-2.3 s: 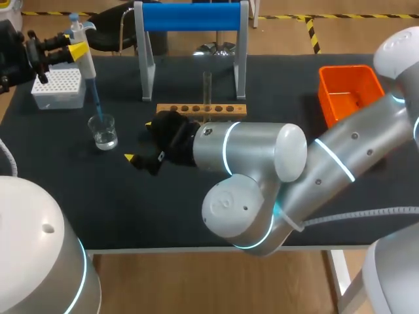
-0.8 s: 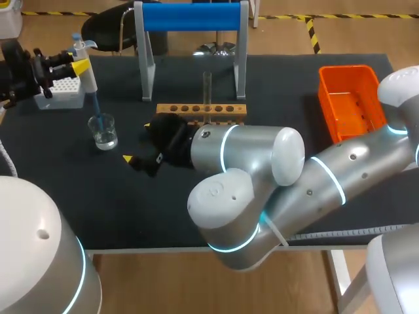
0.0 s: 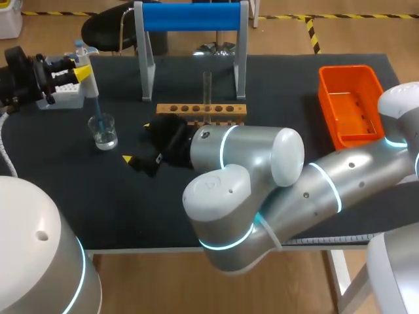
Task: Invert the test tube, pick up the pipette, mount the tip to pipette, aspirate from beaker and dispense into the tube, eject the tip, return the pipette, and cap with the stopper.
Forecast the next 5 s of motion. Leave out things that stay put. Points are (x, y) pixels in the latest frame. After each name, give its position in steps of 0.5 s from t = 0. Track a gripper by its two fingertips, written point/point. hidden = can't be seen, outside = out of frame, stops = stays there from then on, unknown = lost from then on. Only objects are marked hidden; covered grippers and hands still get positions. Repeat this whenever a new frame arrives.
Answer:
robot's right gripper: (124, 157)/(143, 130) (124, 157)/(143, 130) (124, 157)/(142, 130) (124, 157)/(143, 130) (115, 161)/(131, 131) (116, 151)/(129, 120) (122, 138)/(132, 105) (122, 123)/(125, 89) (118, 96)/(114, 61) (103, 74)/(96, 53) (85, 56)/(85, 56)

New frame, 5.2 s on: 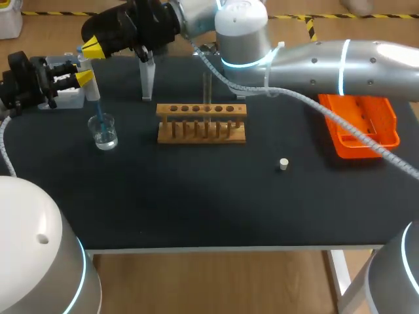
robot's right gripper: (81, 55)/(81, 55) (72, 47)/(72, 47) (70, 43)/(70, 43) (69, 46)/(69, 46) (66, 47)/(66, 47) (68, 51)/(68, 51) (70, 57)/(70, 57) (68, 56)/(68, 56) (68, 34)/(67, 30) (113, 28)/(107, 3) (175, 40)/(169, 12)

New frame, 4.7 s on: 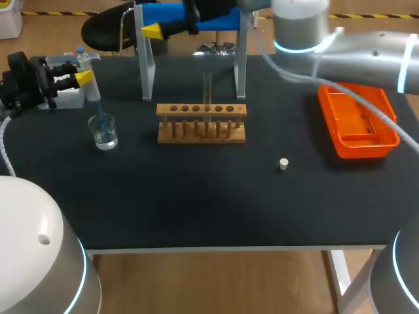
robot's right gripper: (139, 32)/(131, 3) (197, 46)/(191, 19) (232, 68)/(227, 43) (229, 91)/(226, 67) (218, 104)/(216, 81) (205, 103)/(205, 81) (198, 103)/(200, 80) (198, 105)/(199, 81) stops

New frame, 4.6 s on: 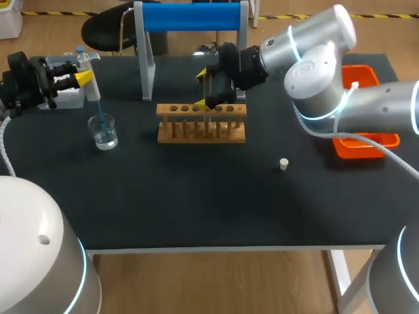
white pipette with blue tip: (90, 87) (90, 87) (90, 87) (90, 87) (90, 87) (90, 84) (89, 74) (102, 57) (133, 35) (145, 27) (153, 20)
robot's left gripper: (89, 64)/(91, 71) (89, 64)/(91, 71) (89, 64)/(91, 71) (89, 64)/(91, 71) (89, 64)/(91, 71) (89, 64)/(91, 70) (89, 51)/(91, 58) (97, 29)/(99, 36) outside/(149, 6) outside/(151, 5) outside

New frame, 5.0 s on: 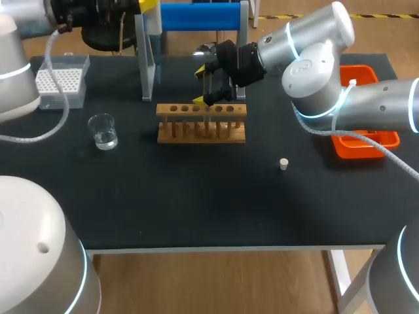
white pipette with blue tip: (153, 20) (180, 9) (192, 5) (200, 6) (204, 7) (204, 8) (205, 12) (205, 13) (203, 13) (205, 15) (206, 18)

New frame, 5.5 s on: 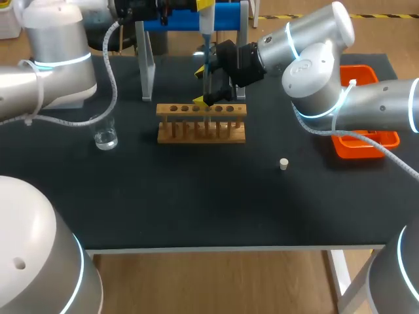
white pipette with blue tip: (207, 20) (208, 22) (209, 24) (209, 27) (209, 29) (209, 31) (209, 33) (208, 35) stops
robot's left gripper: outside outside outside/(217, 0) outside/(217, 3) outside/(216, 4) (215, 0)/(216, 6) (214, 2)/(215, 9) (214, 5)/(214, 11) stops
robot's right gripper: (193, 102)/(194, 79) (193, 102)/(194, 79) (194, 103)/(195, 79) (196, 103)/(197, 79) (196, 104)/(197, 79) (196, 104)/(197, 79) (196, 104)/(197, 79) (196, 104)/(197, 79) (196, 104)/(197, 79) (196, 104)/(197, 79) (211, 97)/(213, 73)

